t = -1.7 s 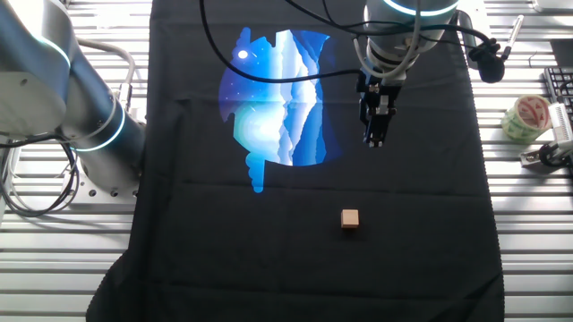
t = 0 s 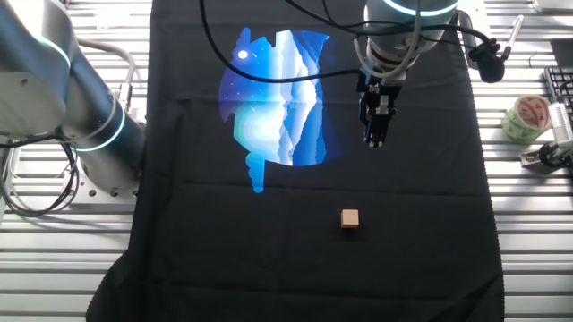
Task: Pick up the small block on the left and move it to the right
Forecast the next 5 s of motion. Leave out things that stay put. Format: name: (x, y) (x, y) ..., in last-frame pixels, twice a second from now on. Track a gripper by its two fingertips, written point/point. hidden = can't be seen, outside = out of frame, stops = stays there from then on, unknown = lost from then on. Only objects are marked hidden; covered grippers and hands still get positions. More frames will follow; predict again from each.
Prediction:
black robot gripper: (371, 145)/(380, 145) (369, 137)/(382, 137) (368, 128)/(385, 128) (367, 124)/(387, 124) (367, 124)/(387, 124) (364, 130)/(384, 130) (359, 139)/(379, 139) (355, 147)/(375, 147) (351, 157)/(370, 157) (346, 162)/(366, 162) (345, 163)/(364, 163)

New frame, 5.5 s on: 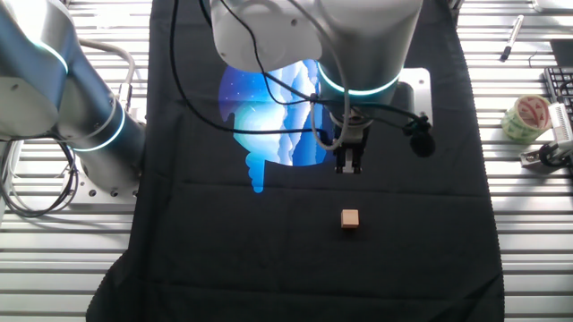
black robot gripper: (338, 172)/(357, 172) (341, 178)/(360, 178) (342, 185)/(361, 185) stops

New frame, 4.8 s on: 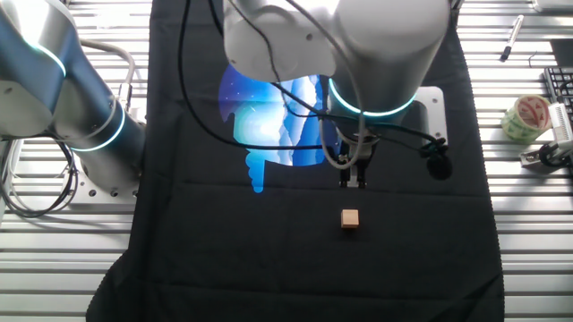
black robot gripper: (343, 186)/(362, 186) (341, 187)/(360, 187) (341, 187)/(360, 187) (340, 187)/(359, 187) (338, 188)/(357, 188) (339, 189)/(358, 189) (337, 195)/(357, 195) (337, 205)/(356, 205) (337, 208)/(355, 208) (337, 208)/(355, 208) (335, 212)/(354, 212)

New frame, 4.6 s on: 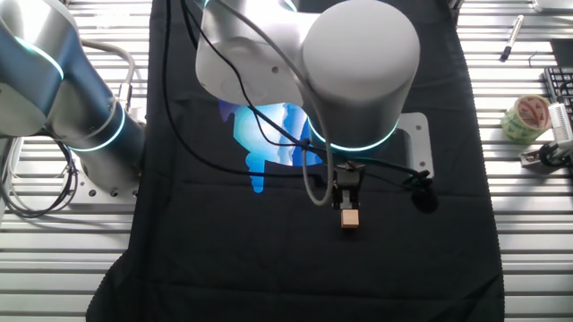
black robot gripper: (337, 207)/(355, 207) (335, 214)/(354, 213) (333, 220)/(352, 219) (330, 225)/(349, 224) (327, 228)/(345, 227) (328, 229)/(347, 228) (333, 231)/(352, 230) (339, 233)/(358, 233) (342, 234)/(360, 234) (344, 238)/(360, 238) (347, 246)/(356, 246)

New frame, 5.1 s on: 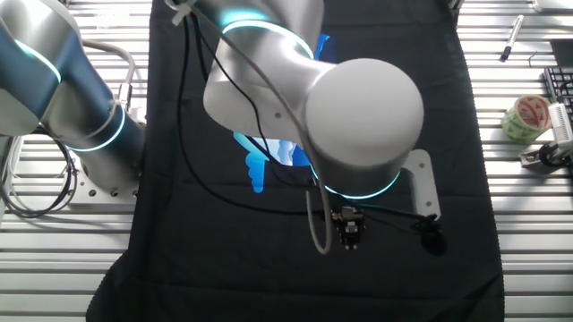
black robot gripper: (347, 248)/(355, 248) (348, 248)/(356, 248) (348, 249)/(357, 249) (345, 238)/(356, 237) (341, 235)/(350, 235) (340, 235)/(348, 235) (341, 235)/(351, 235) (342, 234)/(352, 234) (341, 233)/(354, 233) stops

